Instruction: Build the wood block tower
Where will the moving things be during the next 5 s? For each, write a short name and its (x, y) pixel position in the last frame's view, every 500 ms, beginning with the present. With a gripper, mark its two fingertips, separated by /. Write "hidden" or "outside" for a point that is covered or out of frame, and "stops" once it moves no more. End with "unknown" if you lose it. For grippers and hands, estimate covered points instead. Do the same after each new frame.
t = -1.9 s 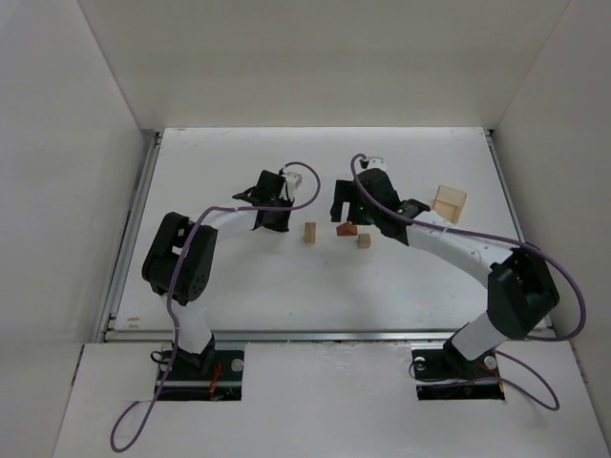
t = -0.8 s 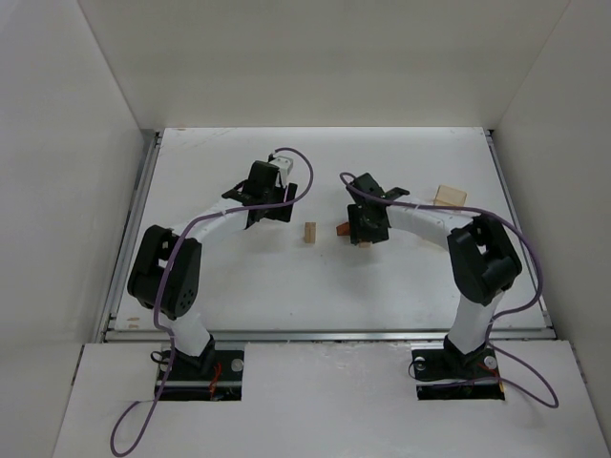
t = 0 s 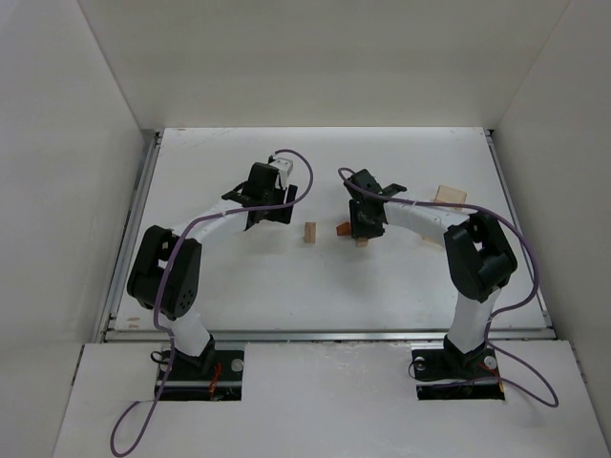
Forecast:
small light wood cube: (362, 240) (364, 241) (329, 212) (313, 219) stops
robot's left gripper: (268, 209)/(288, 214) (269, 208)/(289, 214) (252, 207)/(276, 209) (235, 206)/(261, 201) stops
robot's right gripper: (358, 237)/(368, 236) (360, 238)/(369, 238) (325, 208)/(335, 208) (310, 216)/(320, 216) (307, 219)/(317, 219) stops

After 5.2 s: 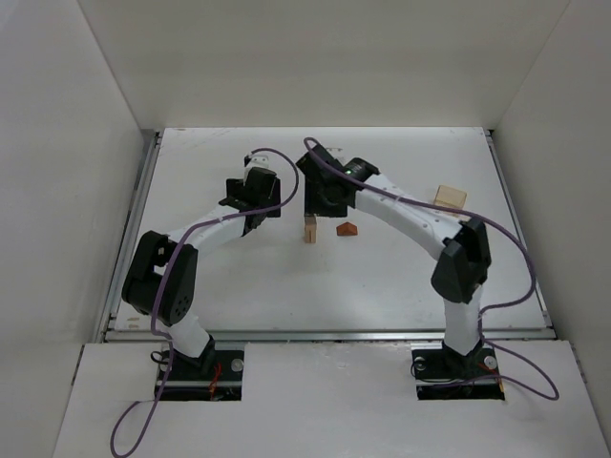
robot's left gripper: (240, 206)/(269, 206) (276, 178)/(294, 205) (314, 206)/(309, 237) (315, 210)/(312, 237) (314, 216)/(313, 234) (315, 214)/(314, 229) (314, 216)/(313, 226) (314, 217)/(313, 226) (314, 213)/(313, 230) (314, 210)/(312, 232) (297, 192)/(307, 217)
robot's right gripper: (313, 213)/(331, 213) (366, 205)/(389, 206) (370, 216)/(392, 217) (375, 217)/(397, 218) (376, 217)/(397, 218) (375, 217)/(397, 218) (375, 217)/(397, 218) (375, 217)/(397, 218) (374, 218)/(396, 219) (365, 227)/(389, 226) (361, 229)/(381, 216)

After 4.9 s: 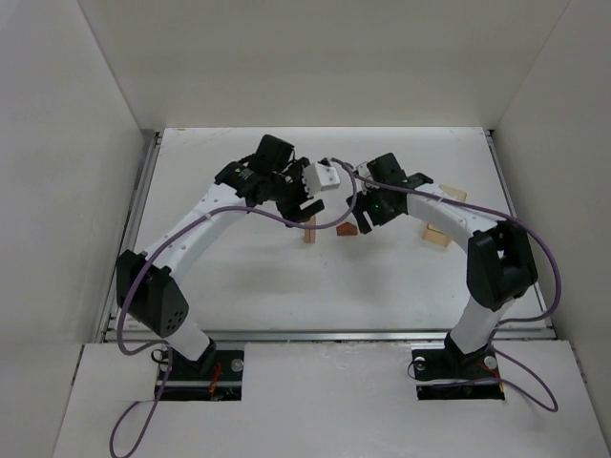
red-brown roof block: (347, 229) (347, 229) (347, 229) (347, 229) (347, 225) (349, 209) (342, 196) (325, 205) (310, 213) (310, 216) (310, 218)
robot's left gripper: (301, 193)/(309, 218) (266, 204)/(285, 221) (261, 202)/(281, 218) (260, 199)/(281, 216) (260, 199)/(280, 215) (259, 198)/(280, 215) (238, 214)/(264, 226) (216, 212)/(249, 219) stops
robot's right gripper: (361, 230)/(382, 218) (348, 226)/(353, 203) (351, 234)/(351, 214) (348, 239)/(348, 220) (347, 233)/(348, 222) (349, 229)/(350, 221) (342, 177)/(344, 166) (317, 211)/(317, 200) (311, 217)/(311, 207) (311, 221)/(310, 211) (311, 223)/(310, 213)

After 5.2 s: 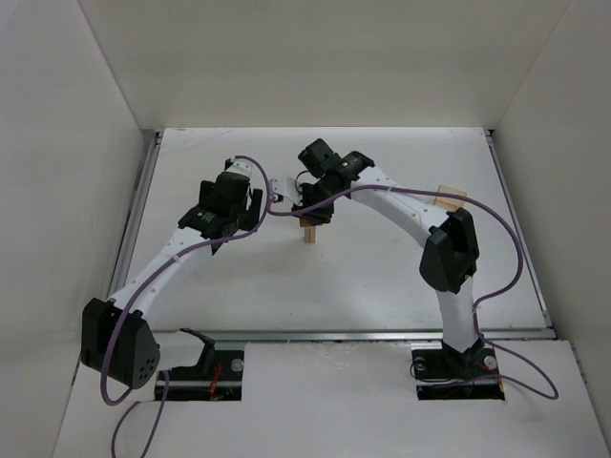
robot's left gripper: (213, 212)/(247, 217) (213, 213)/(247, 218) (214, 212)/(247, 218) (214, 212)/(247, 218) (214, 212)/(247, 218) (214, 212)/(247, 218) (214, 212)/(247, 218) (214, 212)/(247, 218) (213, 212)/(247, 217) (208, 210)/(245, 216) (201, 208)/(239, 212)
robot's right gripper: (311, 224)/(311, 214) (311, 223)/(311, 214) (310, 222)/(310, 212) (310, 221)/(310, 212) (310, 221)/(310, 212) (310, 221)/(310, 212) (310, 222)/(310, 212) (310, 224)/(310, 210) (310, 216)/(311, 200) (388, 149)/(427, 144) (498, 177)/(532, 205)

